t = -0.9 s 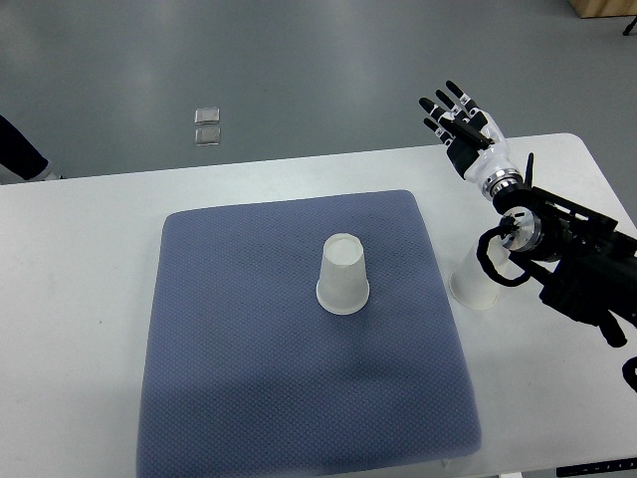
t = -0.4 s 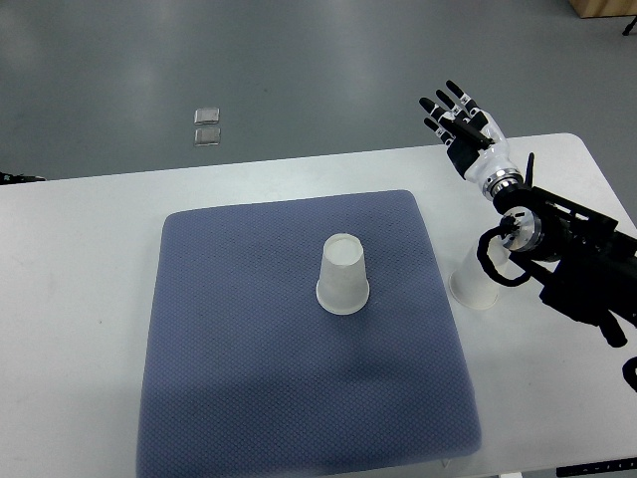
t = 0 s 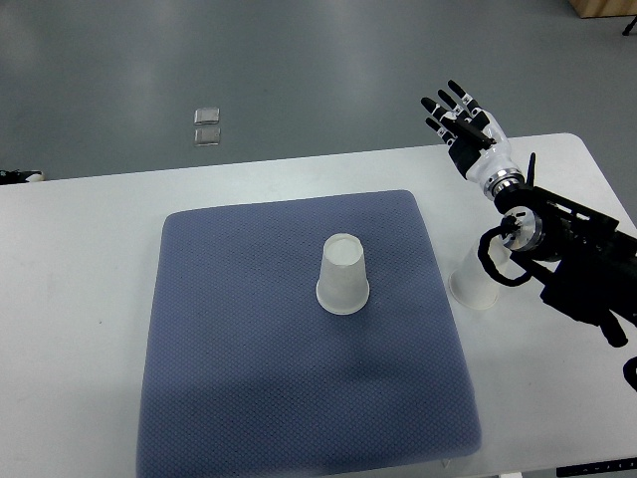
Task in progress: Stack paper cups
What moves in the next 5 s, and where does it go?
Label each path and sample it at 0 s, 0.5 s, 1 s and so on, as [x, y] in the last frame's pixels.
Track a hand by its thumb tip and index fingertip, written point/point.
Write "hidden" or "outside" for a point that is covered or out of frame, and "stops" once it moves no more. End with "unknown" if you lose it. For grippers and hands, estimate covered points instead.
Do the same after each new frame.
white paper cup: [480, 276] [480, 276] [480, 276] [480, 276] [480, 276] [480, 276] [480, 276] [480, 276] [480, 276] [479, 275] [479, 250]
black and white robot hand: [442, 119]/[422, 100] [446, 109]/[425, 89] [464, 87]/[442, 66] [477, 69]/[455, 48] [507, 58]/[518, 35] [521, 186]/[480, 112] [519, 248]/[465, 192] [512, 282]/[453, 235] [502, 287]/[448, 247] [495, 283]/[455, 255] [493, 256]/[460, 233]

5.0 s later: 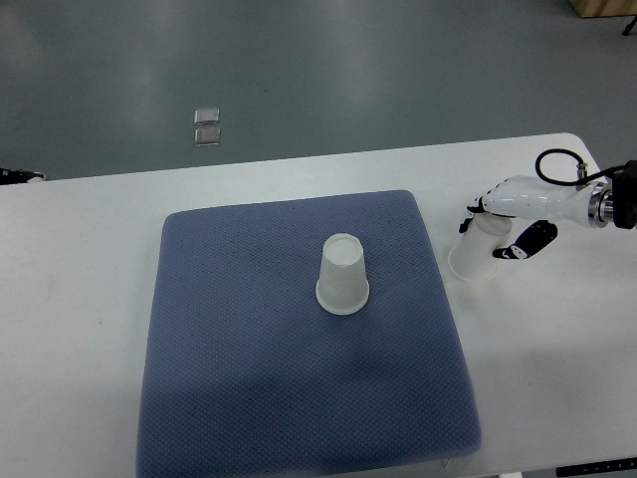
white paper cup: [479, 248] [439, 214] [390, 203] [355, 219] [351, 229] [348, 236] [345, 256] [343, 270] stops
black and white robot hand: [493, 254]/[460, 231] [456, 218]/[418, 197] [410, 205]/[367, 188] [375, 220]/[330, 206] [369, 230]/[325, 216] [365, 238]/[323, 224] [366, 247]/[316, 225] [366, 249]/[307, 219] [375, 198]/[318, 143] [383, 122]/[364, 55] [398, 120]/[382, 94]

